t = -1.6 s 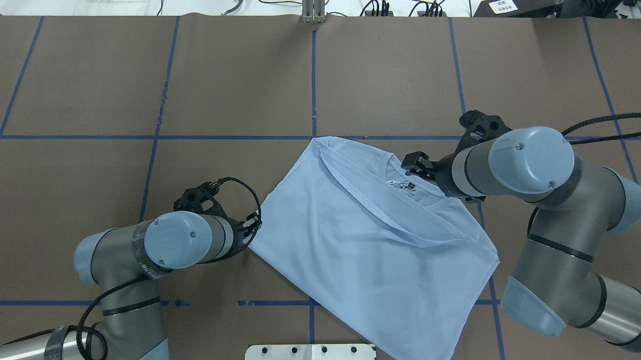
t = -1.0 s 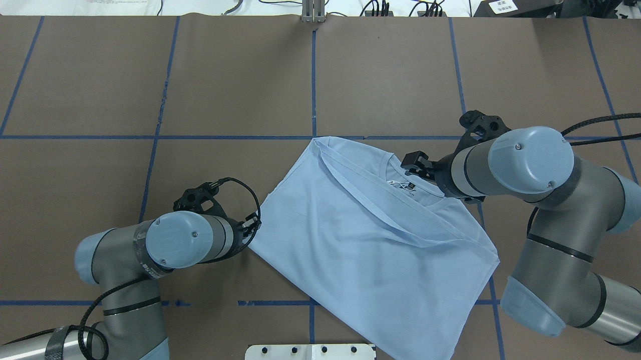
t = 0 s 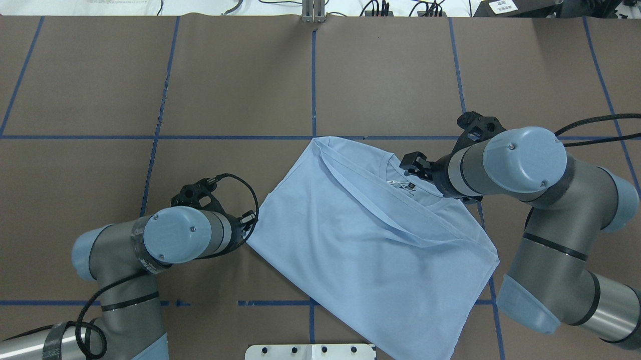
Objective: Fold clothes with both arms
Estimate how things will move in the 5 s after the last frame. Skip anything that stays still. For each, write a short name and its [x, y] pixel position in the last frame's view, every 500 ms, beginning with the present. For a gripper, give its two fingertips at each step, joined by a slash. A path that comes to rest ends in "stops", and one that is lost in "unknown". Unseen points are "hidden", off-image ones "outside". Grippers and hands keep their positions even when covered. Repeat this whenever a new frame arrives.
light blue T-shirt: [377, 246] [356, 224] [336, 201] [326, 187] [319, 177] [312, 166] stops
robot's left gripper: [243, 231]/[243, 230] [227, 175]/[227, 174] [248, 108]/[249, 108] [250, 65]/[251, 64] [243, 63]/[251, 58] [234, 73]/[245, 66] [234, 78]/[245, 71] [235, 82]/[246, 75] stops
robot's right gripper: [408, 172]/[443, 192] [407, 172]/[443, 191] [398, 169]/[433, 188] [391, 169]/[424, 189] [378, 176]/[412, 195] [355, 219]/[390, 232] [354, 226]/[383, 234] [349, 221]/[374, 227] [351, 220]/[374, 225] [356, 221]/[366, 223] [362, 221]/[362, 221]

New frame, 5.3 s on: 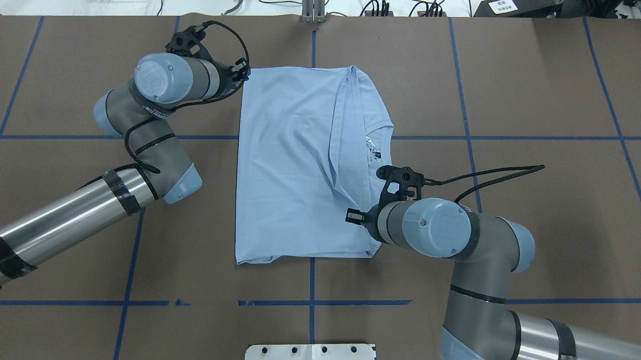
light blue T-shirt: [311, 165] [314, 166] [316, 166] [316, 166] [316, 166] [316, 166] [316, 166] [316, 166] [316, 166] [320, 170] [322, 172]
robot's left gripper: [236, 84]/[247, 76] [237, 84]/[248, 76] [239, 84]/[250, 76] [237, 89]/[249, 81] [237, 89]/[249, 80] [239, 91]/[251, 82] [238, 92]/[250, 84] [237, 92]/[249, 84] [242, 96]/[254, 87] [267, 166]/[280, 154] [259, 250]/[274, 237]
robot's right gripper: [362, 220]/[363, 220] [376, 228]/[376, 228] [375, 234]/[380, 235] [365, 231]/[391, 238] [365, 227]/[388, 239] [365, 229]/[388, 244] [366, 232]/[388, 247] [373, 240]/[378, 243] [373, 239]/[374, 240] [386, 241]/[387, 241] [388, 241]/[389, 242]

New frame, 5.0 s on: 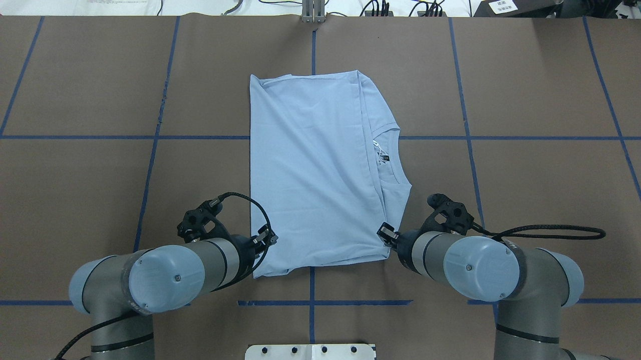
light blue T-shirt: [322, 172] [322, 172] [322, 172] [322, 172] [322, 172] [323, 173] [327, 195] [329, 200] [329, 188] [330, 174] [328, 169]
robot's left gripper: [260, 249]/[275, 236] [251, 267]/[266, 255] [252, 276]/[267, 263] [253, 279]/[267, 268] [258, 276]/[263, 272] [263, 272]/[264, 272] [263, 280]/[263, 280] [261, 264]/[261, 264] [252, 185]/[253, 184] [250, 142]/[250, 141] [245, 104]/[247, 103]
robot's right gripper: [388, 241]/[389, 242] [388, 242]/[389, 242] [387, 241]/[389, 242] [388, 241]/[389, 242] [387, 241]/[389, 242] [387, 241]/[388, 242] [394, 258]/[395, 259] [401, 255]/[403, 257] [385, 195]/[386, 197] [377, 143]/[378, 144] [368, 115]/[372, 118]

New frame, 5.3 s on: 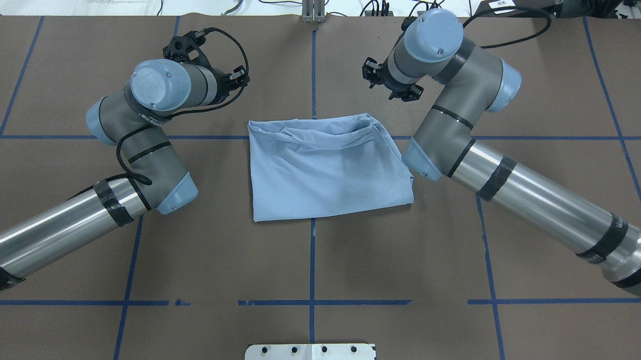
robot's left gripper: [229, 91]/[245, 83] [219, 90]/[249, 73] [222, 92]/[252, 74] [223, 94]/[253, 76] [223, 97]/[252, 78] [232, 107]/[261, 88] [264, 141]/[290, 125] [289, 155]/[294, 153] [292, 155]/[292, 155] [278, 121]/[279, 121] [251, 76]/[252, 76]
robot's right gripper: [373, 87]/[390, 96] [373, 73]/[405, 88] [357, 120]/[368, 126] [352, 146]/[352, 146] [352, 118]/[352, 118] [371, 81]/[371, 81] [390, 62]/[390, 62] [405, 70]/[405, 70] [409, 73]/[409, 73] [413, 72]/[413, 72] [417, 72]/[417, 72]

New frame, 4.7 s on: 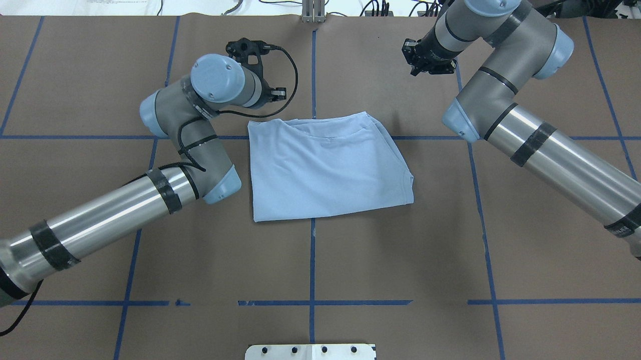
robot's left gripper: [271, 100]/[271, 100] [238, 67]/[239, 67] [171, 59]/[171, 59] [62, 52]/[66, 53] outside outside outside outside outside outside outside
robot's right gripper: [413, 72]/[413, 72] [426, 69]/[426, 69] [496, 60]/[496, 60] [608, 57]/[608, 57] outside outside outside outside outside outside outside

